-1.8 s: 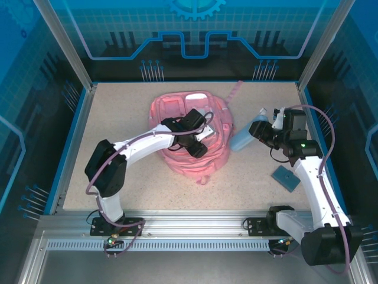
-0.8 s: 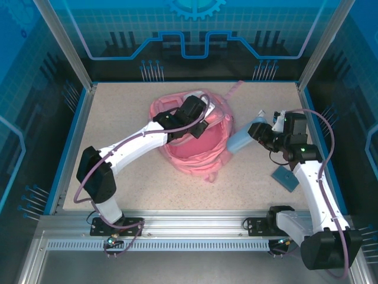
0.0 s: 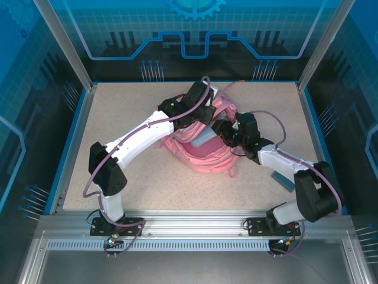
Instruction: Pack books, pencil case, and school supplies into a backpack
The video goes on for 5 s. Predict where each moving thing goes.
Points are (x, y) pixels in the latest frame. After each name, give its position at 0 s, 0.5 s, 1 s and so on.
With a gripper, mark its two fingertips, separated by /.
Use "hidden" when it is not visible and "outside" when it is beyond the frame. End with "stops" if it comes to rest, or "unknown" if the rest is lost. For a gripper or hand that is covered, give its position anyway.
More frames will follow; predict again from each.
light blue pencil case: (210, 131) (204, 132) (199, 133) hidden hidden hidden hidden hidden hidden hidden hidden
robot's left gripper: (206, 106)/(207, 106) (205, 105)/(205, 106) (205, 106)/(205, 106) (205, 106)/(205, 107) (204, 106)/(205, 106) (208, 117)/(213, 119) (172, 122)/(188, 124) (158, 146)/(173, 149) (166, 140)/(175, 143) (171, 139)/(177, 140) (171, 142)/(175, 144)
robot's right gripper: (215, 124)/(220, 130) (199, 123)/(203, 131) (202, 131)/(208, 138) (197, 128)/(200, 131) (202, 128)/(207, 134) (236, 138)/(245, 146) (229, 133)/(244, 139) (209, 128)/(225, 132) (205, 129)/(221, 133) stops

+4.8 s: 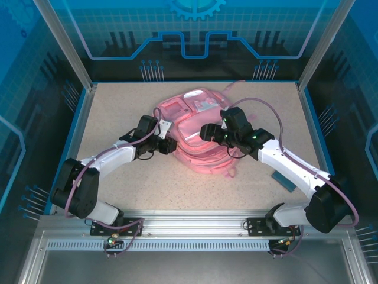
robot's left gripper: (171, 141)/(176, 143) (173, 143)/(175, 144) (173, 143)/(173, 143) (168, 143)/(175, 146) (170, 140)/(176, 142) (174, 142)/(179, 144) (175, 142)/(181, 145) (176, 142)/(177, 143) (174, 142)/(175, 142) (177, 150)/(178, 150) (177, 152)/(180, 154)

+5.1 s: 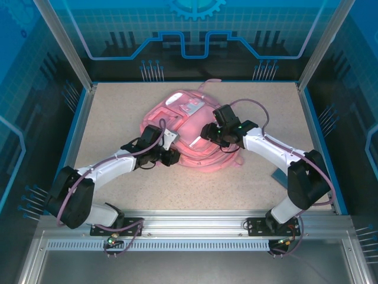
pink backpack: (191, 131) (191, 131) (188, 132) (186, 133) (184, 134) (184, 134) (188, 130) (193, 126) stops
robot's left gripper: (177, 153)/(179, 154) (176, 152)/(177, 152) (178, 156)/(178, 156) (180, 159)/(184, 162) (161, 153)/(172, 152) (161, 159)/(168, 151) (174, 145)/(175, 144) (180, 142)/(180, 141) stops
robot's right gripper: (206, 132)/(216, 137) (206, 132)/(215, 137) (207, 136)/(214, 140) (204, 129)/(212, 134) (203, 141)/(216, 142) (180, 165)/(190, 163) (188, 153)/(198, 152) (192, 153)/(200, 152) (195, 153)/(198, 153) (204, 153)/(205, 153) (226, 153)/(228, 153)

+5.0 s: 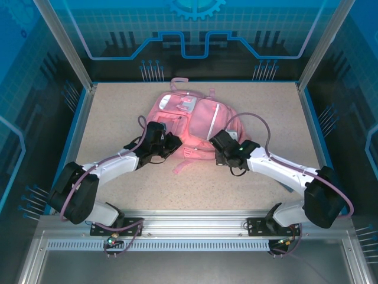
pink backpack: (194, 126) (194, 126) (194, 126) (194, 126) (194, 126) (192, 126) (191, 126) (191, 126) (191, 126) (190, 126) (183, 126)
robot's left gripper: (180, 141)/(181, 140) (180, 141)/(181, 140) (181, 141)/(181, 140) (181, 141)/(182, 140) (180, 141)/(181, 140) (175, 140)/(176, 140) (175, 141)/(176, 140) (175, 140)/(176, 140) (175, 140)/(176, 140) (174, 140)/(175, 139) (158, 140)/(164, 136)
robot's right gripper: (226, 153)/(228, 153) (197, 141)/(208, 142) (196, 141)/(204, 142) (199, 143)/(202, 144) (201, 142)/(201, 142) (233, 146)/(233, 146) (207, 147)/(217, 146) (206, 151)/(213, 151) (208, 149)/(209, 149) (223, 145)/(224, 145) (213, 145)/(213, 145)

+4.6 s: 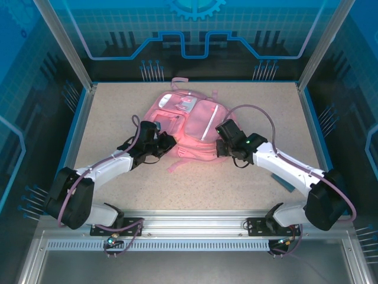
pink backpack: (190, 126) (181, 126) (173, 129) (173, 129) (173, 130) (179, 131) (193, 134) (191, 133) (189, 132) stops
robot's left gripper: (174, 140)/(174, 139) (152, 142)/(159, 135) (149, 153)/(153, 148) (154, 149)/(157, 145) (156, 148)/(156, 148) (157, 148)/(157, 148) (161, 141)/(163, 139) (144, 142)/(151, 135) (154, 147)/(158, 141) (157, 143)/(158, 142) (157, 143)/(157, 143)
robot's right gripper: (227, 143)/(227, 143) (206, 146)/(207, 146) (176, 150)/(176, 150) (174, 152)/(174, 152) (201, 144)/(201, 144) (218, 135)/(218, 135) (221, 150)/(221, 150) (190, 154)/(190, 154) (181, 152)/(181, 152) (193, 152)/(193, 151) (217, 139)/(217, 139)

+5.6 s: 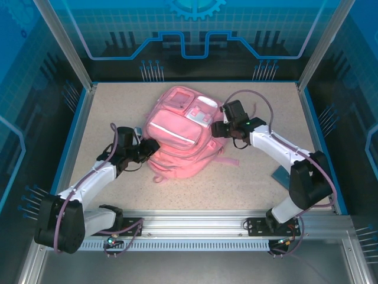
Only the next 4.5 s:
pink backpack: (186, 131) (186, 131) (186, 131) (186, 131) (186, 131) (186, 131) (187, 131) (191, 134) (194, 137) (197, 139)
robot's left gripper: (155, 147)/(159, 144) (144, 144)/(154, 137) (146, 145)/(155, 138) (150, 146)/(160, 139) (150, 145)/(160, 138) (157, 143)/(164, 137) (170, 143)/(172, 141) (170, 141)/(170, 140) (169, 141)/(169, 140) (166, 140)/(169, 138)
robot's right gripper: (218, 127)/(230, 126) (196, 138)/(210, 134) (188, 141)/(202, 136) (192, 153)/(199, 148) (192, 149)/(200, 143) (195, 146)/(195, 146) (194, 149)/(195, 148) (190, 159)/(190, 159) (189, 160)/(190, 160) (185, 158)/(197, 153)

